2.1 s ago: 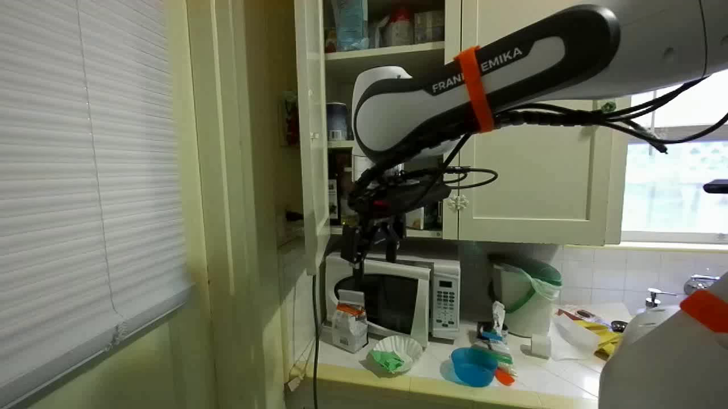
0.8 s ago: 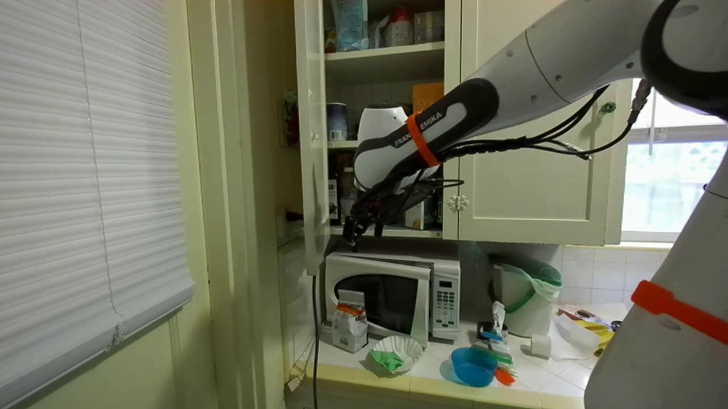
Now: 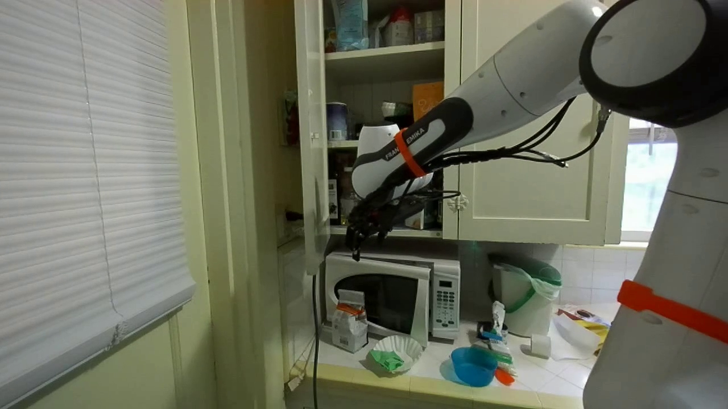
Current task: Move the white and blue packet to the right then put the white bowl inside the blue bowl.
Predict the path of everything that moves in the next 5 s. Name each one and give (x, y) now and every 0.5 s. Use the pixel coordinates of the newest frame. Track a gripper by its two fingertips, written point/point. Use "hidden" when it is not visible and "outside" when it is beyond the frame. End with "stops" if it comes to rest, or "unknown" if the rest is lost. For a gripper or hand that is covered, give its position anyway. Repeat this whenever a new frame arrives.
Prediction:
white and blue packet: (349, 324) (349, 324) (349, 324) (349, 324) (349, 324) (348, 324) (347, 324) (346, 322) (347, 318) (357, 321) (382, 328)
gripper: (380, 247)/(358, 260) (381, 261)/(359, 273) (374, 273)/(353, 285) (371, 284)/(351, 295) (364, 289)/(345, 301) (356, 298)/(349, 303) (352, 298)/(351, 299) (346, 295)/(345, 295) (349, 288)/(348, 288) (362, 288)/(362, 288) (387, 297)/(386, 297)

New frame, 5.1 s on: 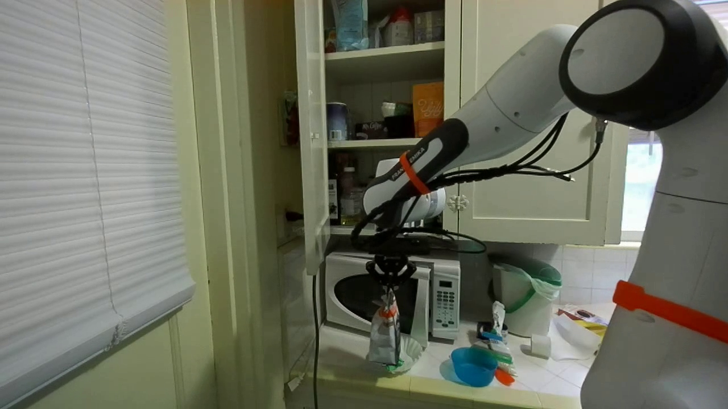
white and blue packet: (386, 329) (419, 327) (447, 326) (476, 326) (504, 325) (526, 329) (548, 333) (563, 338) (564, 343) (561, 347) (556, 348)
gripper: (391, 298)/(390, 298) (426, 296)/(425, 295) (462, 294)/(461, 293) (501, 295)/(500, 295) (514, 294)/(513, 293) (518, 296)/(517, 295) (555, 301)/(554, 301) (572, 303)/(570, 303) (570, 303)/(568, 303) (567, 310)/(566, 310) (560, 313)/(559, 313)

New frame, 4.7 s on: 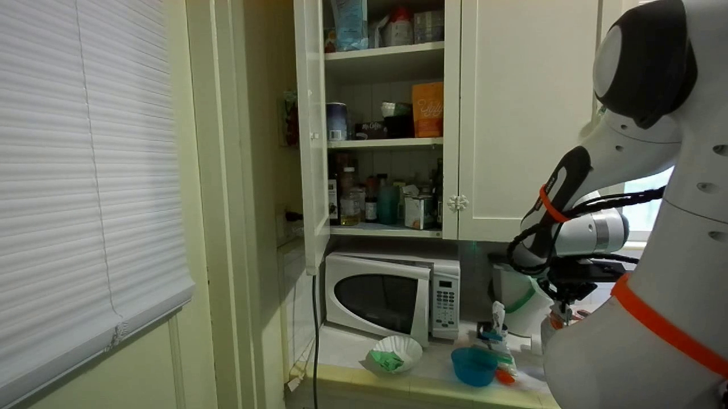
gripper: (565, 311)/(564, 311) (559, 314)/(556, 314) (569, 308)/(546, 308) (573, 296)/(537, 295) (550, 290)/(514, 289) (510, 285)/(477, 287) (489, 290)/(455, 292) (467, 299)/(434, 300) (464, 299)/(431, 300) (433, 306)/(402, 308) (415, 318)/(385, 318)

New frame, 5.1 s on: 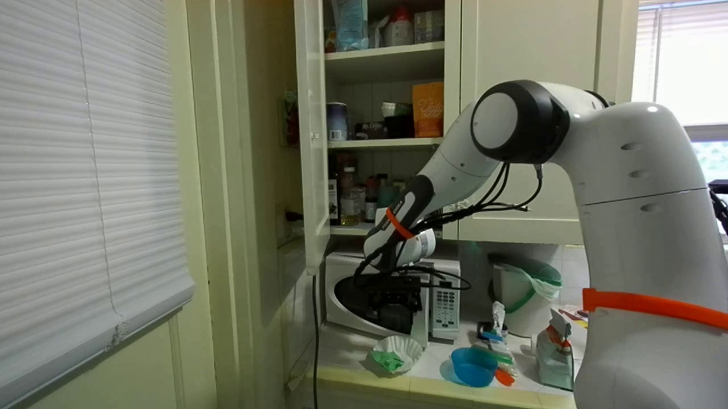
gripper: (412, 322)/(382, 322) (403, 339)/(375, 337) (394, 348)/(366, 345) (387, 354)/(367, 353) (381, 352)/(376, 351) (380, 352)/(379, 352) (379, 346)/(379, 346) (380, 342)/(379, 342) (389, 345)/(372, 345) (392, 347)/(364, 350) (395, 352)/(368, 359)

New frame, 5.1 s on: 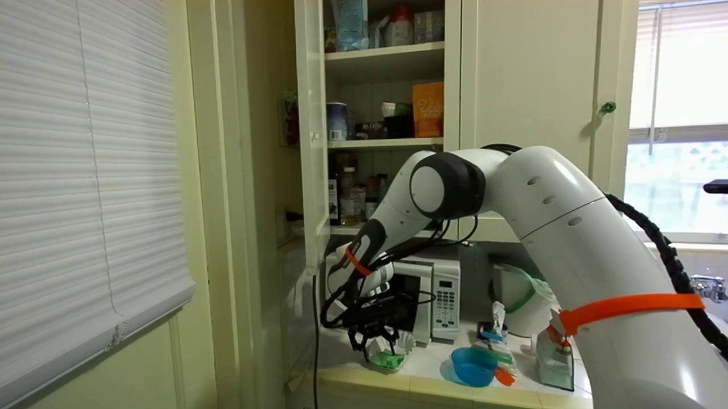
white paper bowl with green patch: (390, 352) (390, 350) (390, 348) (392, 344) (406, 345) (420, 345) (434, 345) (448, 343) (462, 342) (465, 352) (469, 356)
gripper: (394, 353)/(370, 360) (387, 352)/(378, 355) (383, 349)/(380, 350) (379, 345)/(375, 345) (386, 347)/(382, 348) (406, 353)/(402, 353) (425, 338)/(421, 338) (440, 334)/(436, 334) (451, 342)/(447, 342) (453, 352)/(449, 352) (461, 359)/(456, 359)

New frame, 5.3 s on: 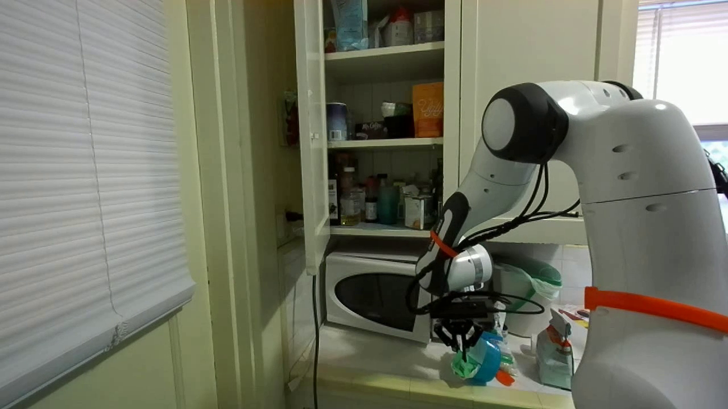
white paper bowl with green patch: (471, 358) (478, 347) (484, 340) (483, 341) (481, 348) (481, 351) stops
gripper: (465, 360)/(461, 360) (470, 349)/(466, 348) (471, 335)/(467, 335) (469, 336)/(464, 335) (466, 344)/(462, 344) (471, 354)/(467, 354) (472, 356)/(467, 356) (471, 357)/(465, 357) (482, 352)/(458, 354) (484, 339)/(451, 342) (480, 326)/(448, 327)

